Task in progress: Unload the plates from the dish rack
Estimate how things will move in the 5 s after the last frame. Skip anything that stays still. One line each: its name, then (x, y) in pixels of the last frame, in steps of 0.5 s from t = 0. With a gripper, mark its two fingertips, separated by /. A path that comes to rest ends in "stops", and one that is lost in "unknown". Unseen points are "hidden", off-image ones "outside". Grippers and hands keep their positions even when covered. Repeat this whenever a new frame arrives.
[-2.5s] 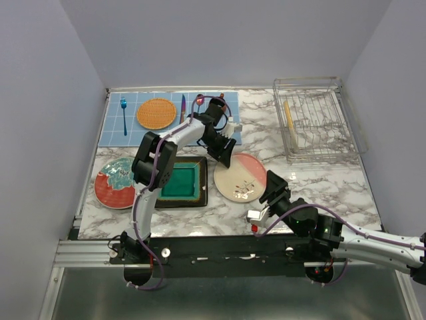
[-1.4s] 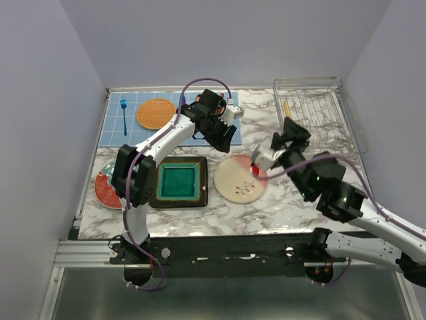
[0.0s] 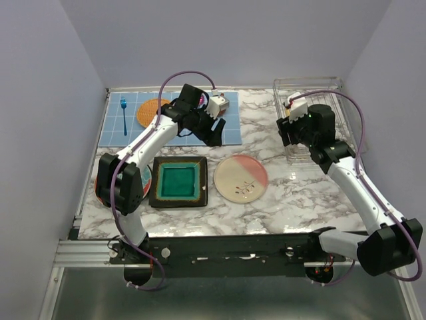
yellow and cream plate: (291, 124) (291, 124) (291, 124) (292, 123) (293, 116) (300, 104) (290, 117) (271, 138) (253, 150) (250, 157) (249, 160)
robot's left gripper: (212, 135)/(222, 144) (211, 134)/(221, 144) (211, 135)/(221, 144) (210, 136)/(220, 146) (211, 136)/(221, 146) (212, 137)/(221, 146) (220, 130)/(227, 136) (223, 133)/(227, 133) (227, 139)/(231, 138) (233, 142)/(237, 141) (237, 148)/(238, 147)
robot's right gripper: (279, 132)/(292, 124) (280, 134)/(293, 127) (284, 132)/(293, 128) (289, 131)/(290, 130) (293, 124)/(294, 123) (302, 109)/(303, 108) (294, 133)/(295, 131) (272, 164)/(272, 163) (262, 168)/(262, 167) (261, 173)/(260, 172) (260, 177)/(260, 176)

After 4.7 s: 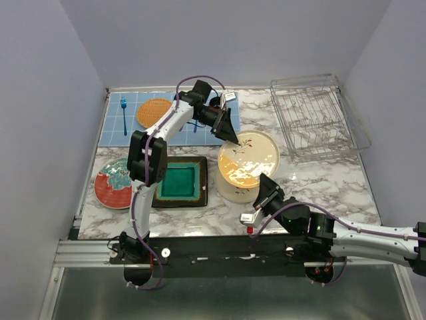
yellow and cream plate: (248, 159) (249, 161) (249, 163) (249, 164) (252, 170) (251, 171) (249, 173) (249, 175) (246, 169) (242, 166) (240, 169)
robot's left gripper: (236, 143)/(238, 142) (237, 149)/(238, 148) (238, 152)/(238, 151) (239, 150)/(239, 149) (241, 155)/(242, 155) (240, 157)/(240, 156) (237, 160)/(238, 159) (239, 161)/(239, 161) (234, 155)/(235, 154) (231, 154)/(231, 153) (230, 155)/(230, 155)
robot's right gripper: (260, 175)/(260, 174) (261, 178)/(260, 177) (261, 179)/(261, 179) (262, 180)/(261, 180) (263, 187)/(262, 185) (261, 188)/(261, 187) (261, 189)/(259, 186) (262, 191)/(259, 184) (263, 192)/(260, 186) (266, 193)/(263, 186) (272, 174)/(277, 163)

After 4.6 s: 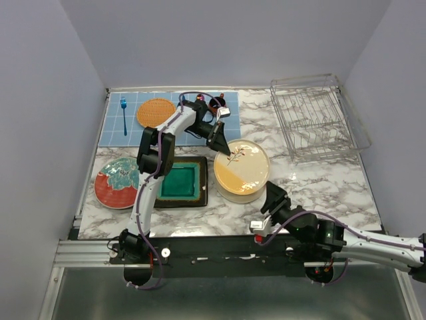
yellow and cream plate: (242, 167) (240, 170) (239, 171) (238, 171) (239, 171) (240, 173) stops
robot's left gripper: (230, 154)/(231, 154) (229, 157)/(230, 156) (228, 158)/(228, 158) (227, 158)/(228, 157) (228, 160)/(229, 159) (229, 161)/(230, 161) stops
robot's right gripper: (268, 190)/(266, 183) (270, 169)/(275, 158) (266, 143)/(280, 127) (263, 134)/(280, 119) (264, 131)/(281, 117) (276, 119)/(295, 108) (282, 111)/(301, 104) (286, 106)/(302, 100) (283, 109)/(299, 103) (284, 113)/(299, 107) (283, 115)/(297, 108)

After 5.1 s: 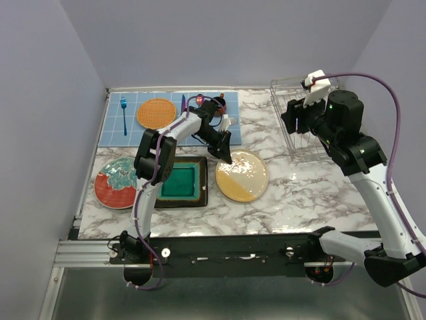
robot's left gripper: (229, 164)/(230, 164) (226, 165)/(229, 166) (223, 163)/(229, 166) (222, 163)/(229, 167) (221, 162)/(228, 166) (220, 160)/(227, 165) (215, 158)/(223, 163) (210, 154)/(218, 161) (210, 147)/(218, 155) (196, 126)/(211, 136) (142, 113)/(164, 117)
robot's right gripper: (282, 115)/(297, 108) (282, 115)/(297, 108) (282, 116)/(296, 109) (283, 117)/(297, 110) (284, 117)/(298, 111) (284, 119)/(298, 112) (284, 120)/(297, 113) (285, 122)/(299, 115) (286, 116)/(301, 109) (293, 99)/(313, 91) (291, 106)/(313, 100)

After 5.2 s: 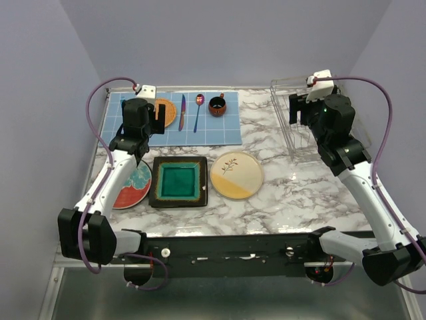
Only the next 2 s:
robot's right gripper: (293, 104)/(315, 98) (298, 98)/(320, 95) (301, 96)/(324, 95) (307, 91)/(330, 90) (306, 92)/(329, 91)

